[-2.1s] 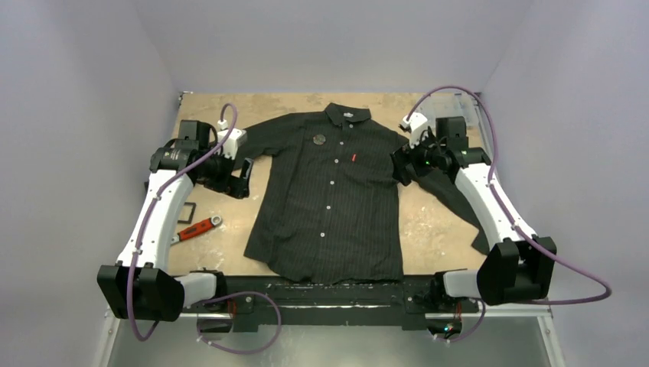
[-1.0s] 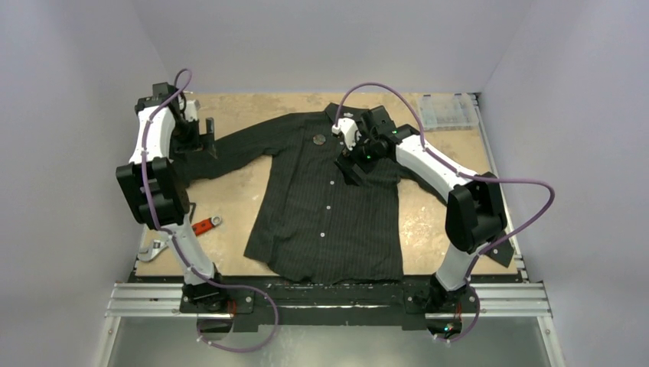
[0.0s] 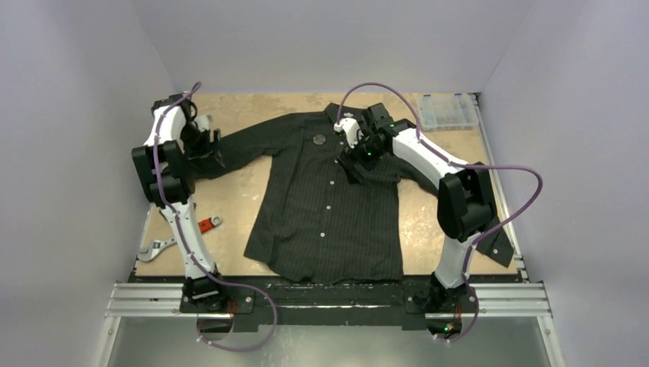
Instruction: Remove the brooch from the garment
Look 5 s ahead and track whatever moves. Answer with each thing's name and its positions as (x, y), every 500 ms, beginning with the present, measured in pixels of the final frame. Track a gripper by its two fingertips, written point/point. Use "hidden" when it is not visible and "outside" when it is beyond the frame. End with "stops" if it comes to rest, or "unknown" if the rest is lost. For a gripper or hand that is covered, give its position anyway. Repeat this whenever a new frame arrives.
dark pinstriped shirt: (335, 195) (335, 195) (335, 195) (335, 195) (335, 195) (335, 195) (337, 195) (341, 197) (343, 198) (346, 197) (354, 196)
robot's left gripper: (207, 171)/(225, 166) (213, 167)/(231, 161) (169, 164)/(190, 166) (180, 164)/(192, 177) (190, 161)/(199, 177) (191, 171)/(196, 184) (205, 181)/(205, 181) (278, 185)/(278, 186) (293, 173)/(300, 185) (268, 143)/(282, 149) (265, 144)/(279, 150)
robot's right gripper: (350, 182)/(365, 163) (331, 161)/(346, 141) (277, 162)/(290, 140) (305, 152)/(320, 132) (341, 149)/(359, 133) (350, 161)/(367, 145) (358, 163)/(376, 148) (383, 172)/(403, 159) (381, 191)/(397, 176) (368, 217)/(373, 207) (406, 182)/(413, 174)

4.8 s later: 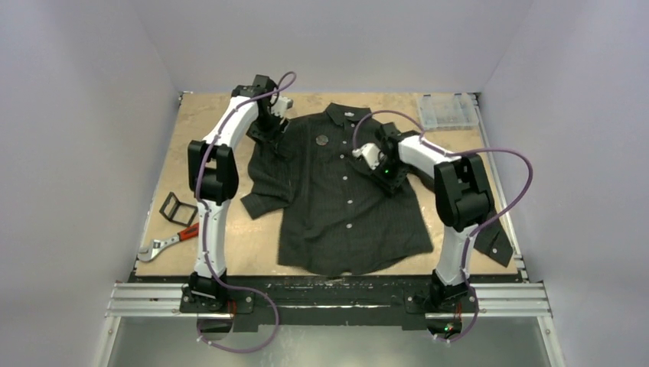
dark pinstriped shirt: (352, 195) (356, 198) (361, 201) (362, 202) (359, 201) (357, 201) (358, 202) (360, 203) (363, 205) stops
round silver brooch: (321, 140) (319, 149) (317, 158) (313, 169) (305, 186) (300, 200) (300, 202) (301, 207) (303, 209) hidden hidden
robot's left gripper: (263, 145)/(278, 151) (273, 171)/(281, 175) (289, 236)/(297, 242) (294, 147)/(309, 153) (290, 181)/(291, 181) (273, 209)/(279, 210) (284, 187)/(292, 198) (269, 207)/(273, 211) (286, 177)/(291, 188) (303, 207)/(302, 218) (305, 209)/(304, 215)
robot's right gripper: (389, 196)/(395, 188) (396, 172)/(408, 161) (381, 159)/(395, 147) (389, 198)/(402, 187) (393, 209)/(405, 198) (392, 180)/(402, 166) (362, 174)/(372, 161) (366, 204)/(375, 193) (365, 199)/(371, 188) (357, 215)/(363, 208) (360, 221)/(366, 215)

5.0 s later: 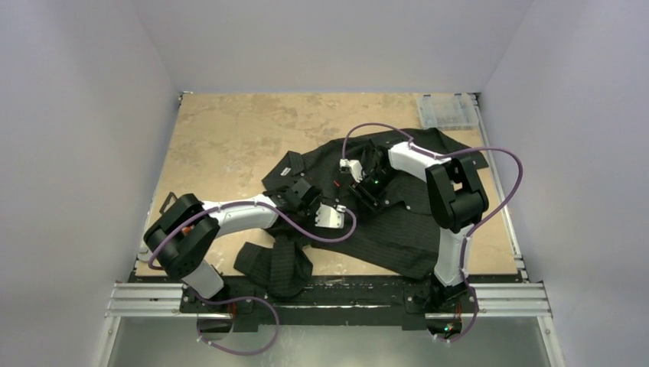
round silver brooch: hidden hidden hidden hidden hidden (321, 190) (321, 190) (321, 191) (320, 191) (315, 185) (310, 182)
robot's left gripper: (305, 209)/(304, 215) (303, 202)/(303, 203) (303, 194)/(303, 195) (306, 189)/(306, 190) (313, 189)/(314, 191) (318, 191)/(318, 193) (318, 192)/(319, 194) (319, 193)/(319, 194) (319, 193)/(319, 194) (294, 175)/(299, 190) (299, 181)/(302, 189)
robot's right gripper: (360, 221)/(366, 215) (361, 221)/(367, 213) (359, 214)/(365, 204) (347, 195)/(355, 180) (327, 188)/(331, 178) (328, 194)/(329, 183) (324, 193)/(324, 184) (325, 195)/(325, 186) (324, 193)/(324, 192) (320, 187)/(320, 187) (316, 185)/(316, 184)

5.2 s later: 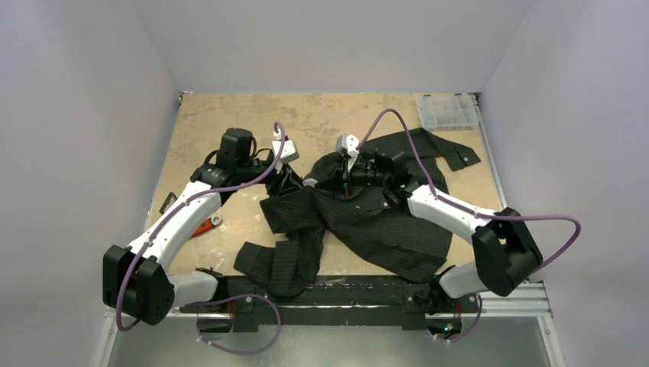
round silver brooch: (309, 182) (313, 187) (323, 187) (323, 185) (323, 182) (323, 182) (323, 182) (319, 179) hidden hidden hidden
robot's left gripper: (300, 180)/(303, 188) (311, 181)/(313, 191) (305, 168)/(311, 179) (314, 182)/(318, 183) (319, 181)/(320, 180) (320, 180)/(321, 179) (322, 181)/(323, 181) (315, 177)/(316, 178) (324, 176)/(325, 177) (331, 166)/(332, 167) (335, 166)/(336, 167)
robot's right gripper: (315, 185)/(315, 184) (319, 188)/(319, 187) (329, 186)/(329, 186) (329, 183)/(329, 182) (328, 183)/(328, 183) (329, 182)/(329, 182) (329, 185)/(334, 173) (346, 183)/(357, 159) (349, 159)/(362, 150) (339, 158)/(353, 162) (337, 159)/(345, 163)

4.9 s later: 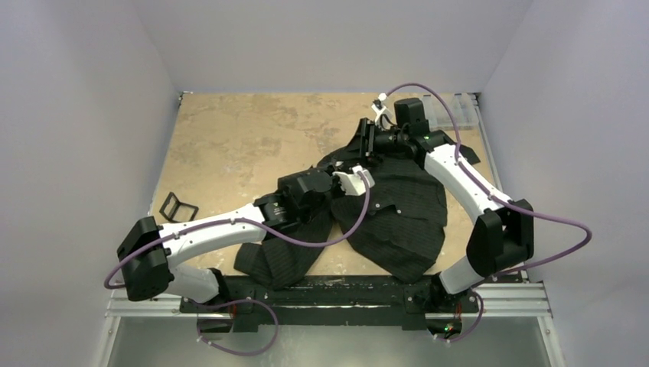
round silver brooch: hidden hidden hidden (350, 160) (347, 171) (344, 183) (342, 180) (340, 175) (339, 169) stops
robot's left gripper: (334, 166)/(335, 167) (338, 169)/(338, 170) (318, 164)/(330, 190) (318, 169)/(326, 184) (334, 169)/(336, 176) (338, 178)/(338, 183) (339, 181)/(339, 182) (335, 174)/(336, 175) (335, 166)/(335, 167) stops
robot's right gripper: (338, 158)/(346, 163) (338, 162)/(339, 162) (346, 162)/(346, 162) (350, 155)/(350, 155) (342, 171)/(342, 170) (340, 178)/(340, 177) (340, 178)/(340, 177) (350, 183)/(350, 167) (345, 172)/(346, 166) (344, 170)/(344, 169) (344, 172)/(344, 172)

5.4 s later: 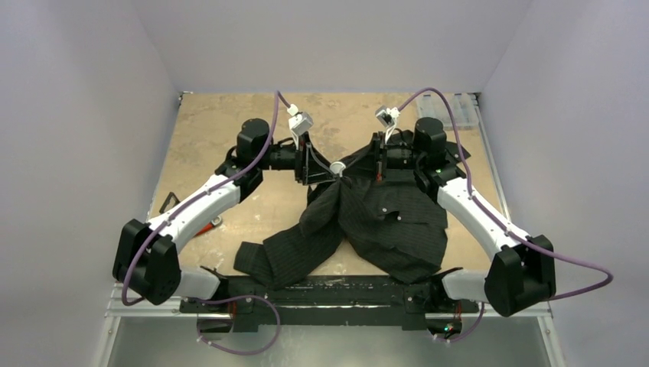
robot's left gripper: (335, 169)/(338, 176) (339, 168)/(342, 174) (341, 166)/(342, 168) (338, 164)/(343, 169) (340, 163)/(342, 165) (341, 162)/(346, 168) (342, 163)/(345, 166) (340, 160)/(345, 167) (327, 158)/(332, 168) (320, 176)/(328, 190) (327, 184)/(329, 186)

